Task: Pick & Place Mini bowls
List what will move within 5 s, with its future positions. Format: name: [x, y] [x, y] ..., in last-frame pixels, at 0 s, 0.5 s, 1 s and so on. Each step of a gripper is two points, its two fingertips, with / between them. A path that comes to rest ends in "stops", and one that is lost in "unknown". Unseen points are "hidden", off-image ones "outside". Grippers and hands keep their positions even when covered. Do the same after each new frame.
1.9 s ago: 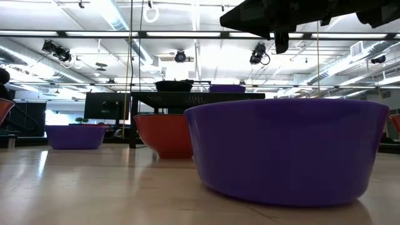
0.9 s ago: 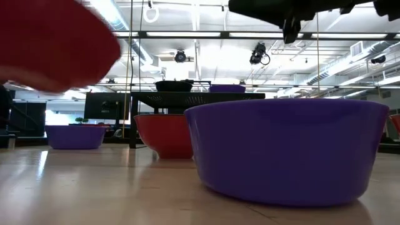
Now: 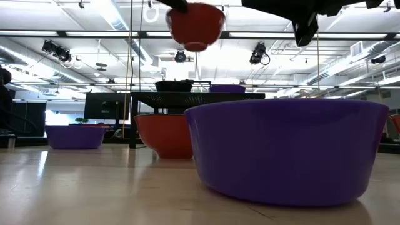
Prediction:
red bowl: [196, 26] [195, 62] [193, 77] [195, 81] stops
robot's left gripper: [188, 12]/[188, 12] [193, 56]/[193, 56] [193, 70]/[192, 70] [195, 74]/[195, 75] [198, 72]/[197, 73] [198, 71]/[197, 73] [208, 23]/[208, 19] outside [114, 23]/[110, 19] [101, 52]/[98, 49] [100, 61]/[96, 58]
robot's right gripper: [244, 1]/[244, 3] [244, 1]/[244, 3] [243, 1]/[243, 3] [243, 1]/[243, 3] [243, 2]/[243, 4] [243, 2]/[243, 4] [243, 2]/[243, 4] [243, 6]/[243, 8] [231, 18]/[231, 19] [201, 1]/[202, 7] [246, 12]/[246, 25]

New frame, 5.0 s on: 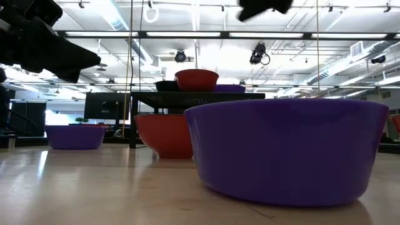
black bowl: hidden hidden hidden hidden hidden hidden [236, 73] [218, 34] [219, 32] [219, 48] [218, 52]
robot's left gripper: [100, 61]/[96, 58] [99, 63]/[96, 61] [99, 63]/[96, 61] [99, 63]/[96, 61] [99, 63]/[96, 61] [99, 63]/[96, 61] [101, 47]/[97, 43] outside [166, 13]/[148, 6] [189, 9]/[175, 5] [190, 37]/[176, 35]
robot's right gripper: [246, 12]/[246, 25] [295, 101]/[288, 104] [293, 116]/[288, 116] [292, 118]/[287, 118] [295, 133]/[290, 131] [287, 128]/[286, 128] [247, 68]/[246, 68] outside [226, 10]/[226, 11] [227, 32]/[227, 32] [224, 32]/[223, 32]

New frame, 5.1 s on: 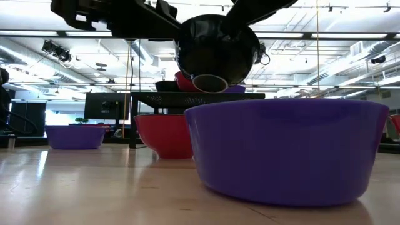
black bowl: [217, 52] [211, 51] [204, 49] [190, 44] [174, 29] [172, 35] [173, 46] [174, 57] [176, 65] [177, 72] [176, 72]
robot's left gripper: [189, 36]/[177, 35] [183, 36]/[175, 35] [183, 37]/[175, 36] [164, 36]/[162, 36] [153, 22]/[152, 22] outside [171, 23]/[171, 23] [179, 50]/[179, 50] [184, 69]/[184, 69] stops
robot's right gripper: [223, 31]/[223, 31] [215, 23]/[214, 23] [208, 22]/[208, 22] outside outside outside [244, 3]/[243, 6] outside/[242, 1] stops

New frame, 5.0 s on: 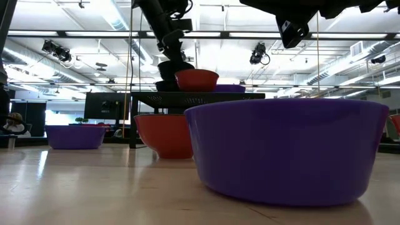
black bowl: [176, 72] [175, 71] [171, 72] [173, 79] [173, 81] stops
robot's left gripper: [183, 68]/[183, 68] [182, 69]/[182, 69] [178, 67]/[178, 67] [182, 74]/[182, 74] [181, 79]/[181, 79] [180, 80]/[180, 80] [179, 81]/[179, 81] [179, 81]/[179, 81] [178, 81]/[179, 81] [178, 80]/[179, 81] [177, 74]/[179, 75]

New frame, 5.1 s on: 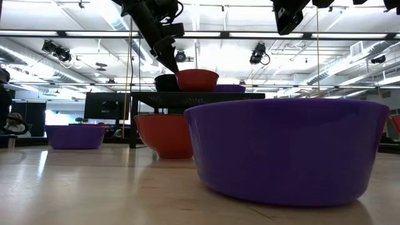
purple bowl: [286, 150] [286, 150] [286, 150] [286, 150] [286, 150] [286, 150] [286, 150] [286, 150] [286, 150] [284, 149] [262, 106]
robot's left gripper: [177, 74]/[178, 74] [176, 78]/[176, 78] [176, 71]/[177, 71] [150, 35]/[150, 35] [125, 41]/[125, 41] [107, 56]/[106, 56] [108, 60]/[107, 59] stops
robot's right gripper: outside outside outside outside outside outside outside/[343, 1] [361, 75]/[304, 87] [371, 118]/[311, 121] [358, 133]/[342, 133] outside

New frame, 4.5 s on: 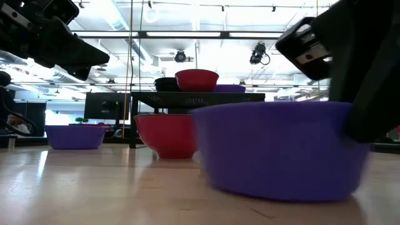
purple bowl: [284, 149] [262, 106] [241, 62] [219, 19] [226, 62] [230, 83] [231, 85] [231, 87] stops
robot's left gripper: [109, 59]/[108, 58] [111, 60]/[110, 59] [112, 61]/[111, 60] [113, 62]/[112, 61] [115, 63]/[114, 62] [115, 63]/[114, 63] [115, 63]/[114, 63] [115, 63]/[114, 63] [115, 63]/[114, 62] [111, 61]/[110, 60] [108, 30]/[107, 29]
robot's right gripper: [358, 133]/[342, 133] outside outside [213, 13]/[213, 13] [220, 58]/[220, 58] [223, 79]/[223, 79] [224, 80]/[224, 80] [224, 81]/[225, 80] [223, 79]/[225, 79] [202, 54]/[202, 55] outside

